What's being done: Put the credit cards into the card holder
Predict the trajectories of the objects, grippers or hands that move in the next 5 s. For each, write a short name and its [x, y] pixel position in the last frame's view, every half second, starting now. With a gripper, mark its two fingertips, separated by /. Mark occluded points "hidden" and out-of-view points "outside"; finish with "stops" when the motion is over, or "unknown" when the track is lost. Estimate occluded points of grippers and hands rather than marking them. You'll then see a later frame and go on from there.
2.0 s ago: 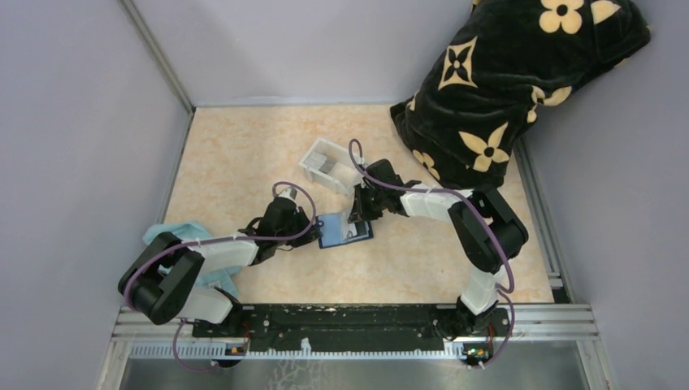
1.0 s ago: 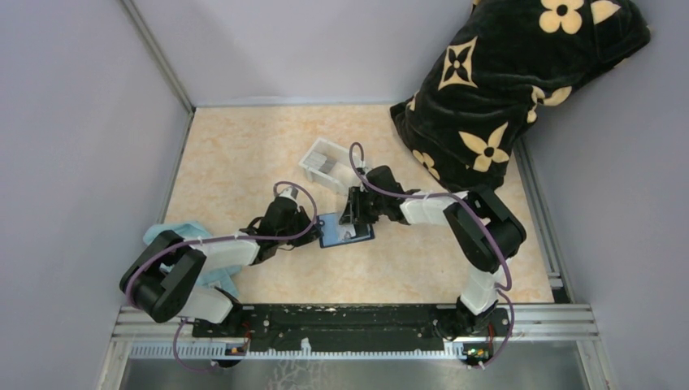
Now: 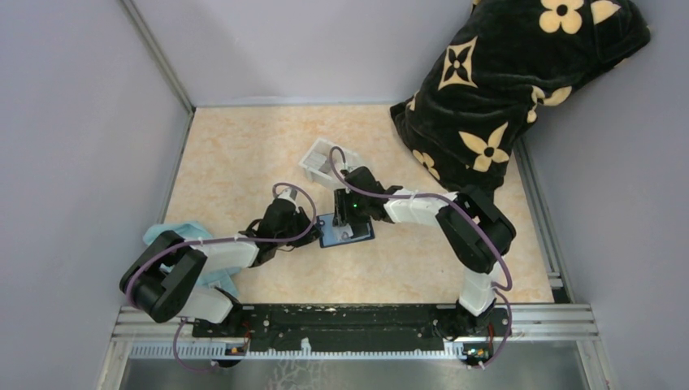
robot's left gripper: [323, 234]/[323, 234] [323, 234]/[323, 234] [323, 236]/[323, 236] [315, 239]/[316, 238] [316, 236]/[317, 236] [320, 234]/[320, 234] [322, 232]/[323, 232] [318, 235]/[319, 234] [314, 237]/[315, 237] [314, 236]/[316, 235] [337, 245]/[339, 244]
robot's right gripper: [334, 225]/[345, 223] [325, 226]/[343, 222] [322, 225]/[341, 220] [325, 226]/[345, 219] [328, 229]/[352, 219] [331, 229]/[352, 219] [334, 227]/[351, 219] [338, 230]/[359, 221] [339, 234]/[365, 222] [334, 222]/[360, 209] [348, 236]/[373, 223]

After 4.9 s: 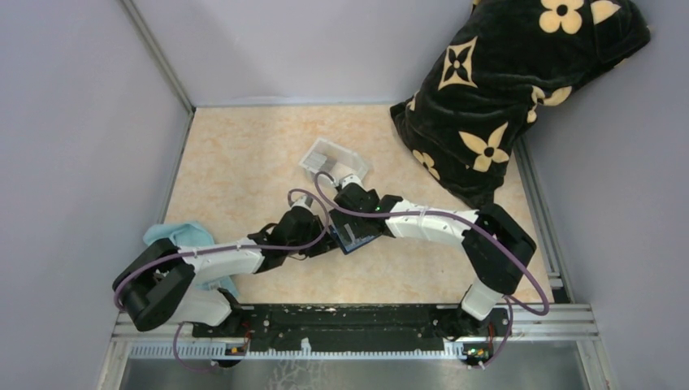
dark blue card holder: [358, 229] [358, 229] [358, 227] [358, 227] [358, 225] [359, 222] [364, 219] [371, 213] [374, 211] [380, 207] [383, 205]
silver credit card: [353, 234] [353, 234] [352, 233] [352, 233] [352, 230] [353, 228] [357, 224] [364, 219] [368, 218] [374, 213] [376, 209]
robot's left gripper: [336, 244]/[338, 243] [340, 245]/[342, 244] [341, 242]/[344, 241] [341, 242]/[343, 241] [341, 241]/[343, 240] [343, 239]/[345, 238] [347, 235]/[349, 234] [354, 230]/[356, 229] stops
robot's right gripper: [347, 235]/[372, 221] [348, 242]/[373, 228] [346, 242]/[371, 228] [349, 244]/[373, 229] [351, 240]/[375, 226] [352, 237]/[377, 222] [355, 234]/[380, 220] [363, 226]/[388, 213] [364, 225]/[389, 213] [371, 222]/[396, 212] [370, 214]/[396, 206]

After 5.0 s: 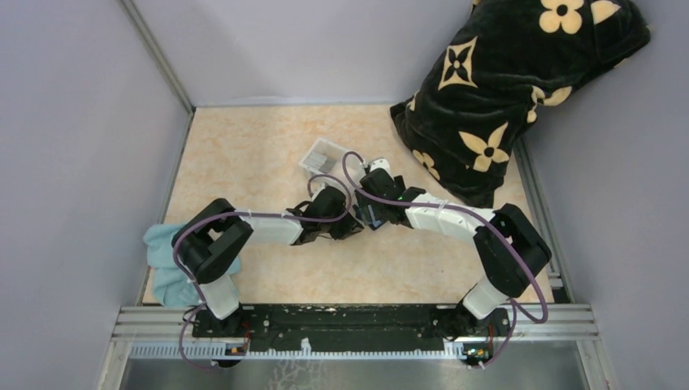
dark blue card holder: [383, 205] [383, 205] [383, 205] [384, 205] [384, 205] [384, 205] [384, 205] [384, 206] [381, 208] [377, 212] [371, 215]
robot's left gripper: [356, 231]/[359, 229] [352, 228]/[358, 224] [350, 224]/[354, 222] [363, 218]/[365, 217] [369, 217]/[370, 217] [368, 217]/[369, 216] [369, 215]/[371, 215] [371, 212]/[373, 212] [374, 204]/[376, 203] [377, 200]/[379, 199] [381, 203]/[383, 202]
robot's right gripper: [370, 214]/[396, 205] [382, 199]/[405, 195] [400, 188]/[407, 187] [401, 187]/[405, 187] [399, 187]/[403, 187] [399, 187]/[402, 187] [398, 187]/[401, 188] [399, 188]/[401, 189] [398, 192]/[401, 192] [395, 195]/[397, 195] [390, 201]/[393, 201]

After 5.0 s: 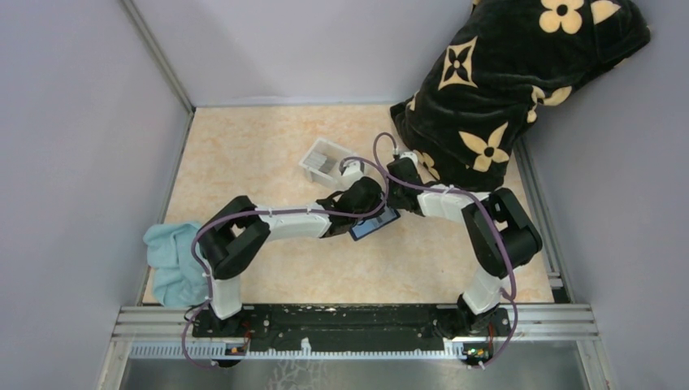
robot's left gripper: [381, 203]/[383, 203] [373, 206]/[376, 205] [326, 185]/[336, 180] [293, 194]/[308, 182] [292, 196]/[305, 185] [293, 196]/[306, 185] [296, 197]/[309, 186] stops
robot's right gripper: [390, 201]/[393, 201] [397, 202]/[412, 202] [366, 141]/[387, 138] [321, 153]/[337, 145] [312, 157]/[326, 149] [315, 157]/[325, 153] [316, 157]/[321, 156] [315, 159]/[319, 158] stops

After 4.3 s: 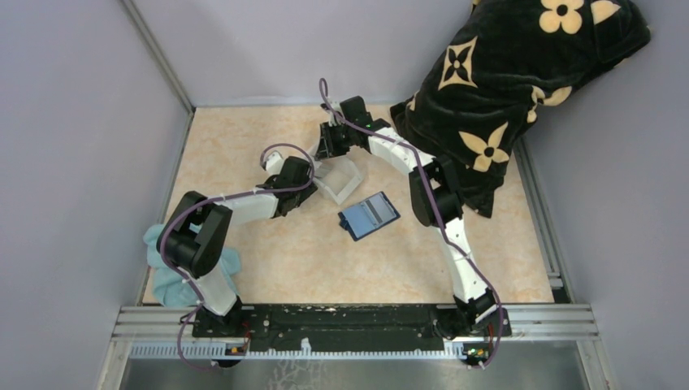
gold credit card: hidden hidden [320, 159] [325, 158] [333, 158] [338, 159] [343, 159] [351, 186] [357, 218] [355, 222] [356, 224]
robot's left gripper: [299, 194]/[311, 184] [299, 194]/[311, 184] [299, 194]/[311, 184] [299, 194]/[311, 184] [298, 193]/[310, 183] [294, 190]/[307, 179] [293, 182]/[307, 172] [320, 184]/[333, 184] [342, 206]/[348, 214] [345, 215]/[349, 223] [350, 225]/[350, 225]
robot's right gripper: [314, 160]/[317, 159] [312, 159]/[315, 158] [312, 157]/[313, 157] [320, 158]/[321, 157] [330, 152]/[331, 151] [336, 156]/[336, 156] [342, 149]/[342, 149] [360, 178]/[361, 178] [362, 208]/[362, 208] stops

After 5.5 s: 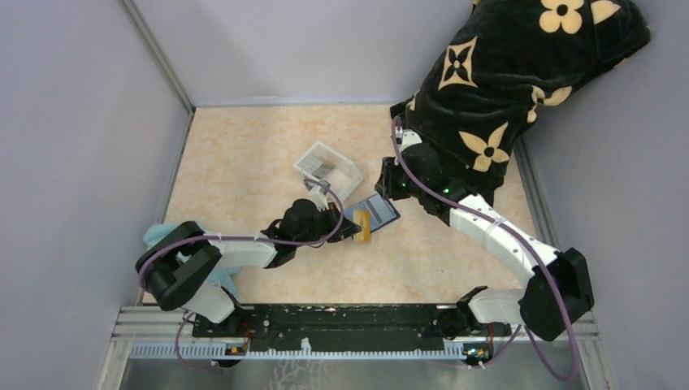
robot's right gripper: [377, 186]/[385, 185] [391, 192]/[391, 192] [389, 195]/[389, 195] [388, 201]/[388, 201] stops

